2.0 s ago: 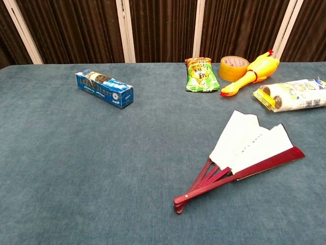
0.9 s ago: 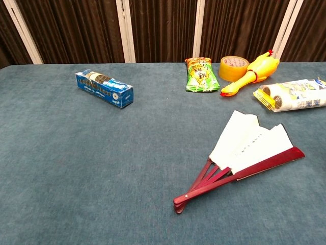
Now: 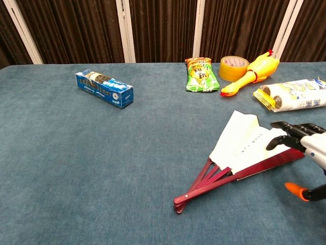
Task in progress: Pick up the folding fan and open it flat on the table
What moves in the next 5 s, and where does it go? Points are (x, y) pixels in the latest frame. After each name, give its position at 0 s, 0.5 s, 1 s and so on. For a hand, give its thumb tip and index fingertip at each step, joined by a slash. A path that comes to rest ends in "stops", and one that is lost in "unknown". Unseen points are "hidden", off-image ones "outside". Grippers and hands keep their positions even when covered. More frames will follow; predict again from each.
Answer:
white folding fan with red ribs: (244, 155) (244, 155) (244, 155) (244, 155) (243, 152) (244, 148) (245, 126) (233, 84) (198, 50) (134, 40) (90, 51)
right robot hand: (286, 184)/(267, 149) (273, 183)/(257, 150) (262, 182)/(251, 157) (248, 177)/(245, 165) (246, 173)/(246, 163) (249, 162)/(252, 153) (250, 128)/(258, 120) (232, 73)/(241, 63) (194, 36)/(199, 19) (126, 18)/(133, 1) (64, 25)/(73, 7)

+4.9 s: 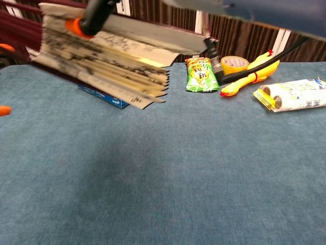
white folding fan with red ribs: (92, 51) (81, 54) (89, 52) (94, 48) (108, 45) (130, 44) (135, 27) (137, 20) (172, 46) (202, 70) (223, 84)
left robot hand: (10, 110)/(14, 50) (56, 124)/(55, 67) (85, 112)/(81, 65) (111, 105)/(101, 68) (107, 93)/(95, 71) (80, 84)/(71, 64) (53, 62)/(40, 37) (37, 57)/(29, 23) (34, 56)/(33, 28) (31, 58)/(23, 20) (29, 61)/(5, 4)
right robot hand: (66, 24)/(75, 6) (55, 29)/(65, 11) (61, 24)/(71, 7) (65, 17)/(76, 1) (89, 9)/(99, 0) (138, 0)/(149, 0) outside outside outside (269, 50)/(277, 40) (286, 75)/(291, 64)

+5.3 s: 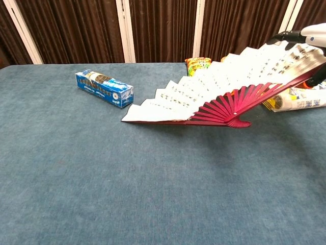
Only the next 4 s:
white folding fan with red ribs: (232, 88) (253, 100) (270, 107) (271, 110) (254, 106) (261, 102) (268, 128) (267, 148) (266, 153)
right robot hand: (295, 85)/(298, 71) (325, 106)/(325, 93) (325, 118)/(325, 105) (325, 120)/(325, 106) (325, 102)/(325, 88) outside outside outside outside

